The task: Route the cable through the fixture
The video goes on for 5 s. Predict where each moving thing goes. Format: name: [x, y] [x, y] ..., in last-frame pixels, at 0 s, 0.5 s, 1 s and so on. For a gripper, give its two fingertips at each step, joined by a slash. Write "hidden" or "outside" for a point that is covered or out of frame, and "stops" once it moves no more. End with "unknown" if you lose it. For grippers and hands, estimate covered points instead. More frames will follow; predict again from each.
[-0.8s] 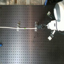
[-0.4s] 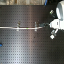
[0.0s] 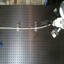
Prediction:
white cable with colored bands: [29, 28] [29, 28] [29, 28] [29, 28] [29, 28] [28, 28] [27, 29] [27, 29] [27, 28] [26, 28] [25, 28]
robot's right gripper: [59, 26]/[60, 26] [61, 29]/[62, 29] [60, 32]/[61, 32] [60, 32]/[60, 32] [59, 31]/[60, 31] [57, 33]/[58, 32] [57, 32]/[57, 31] [57, 31]/[57, 31] [56, 31]/[56, 30] [54, 31]/[55, 30] [53, 30]/[54, 30]

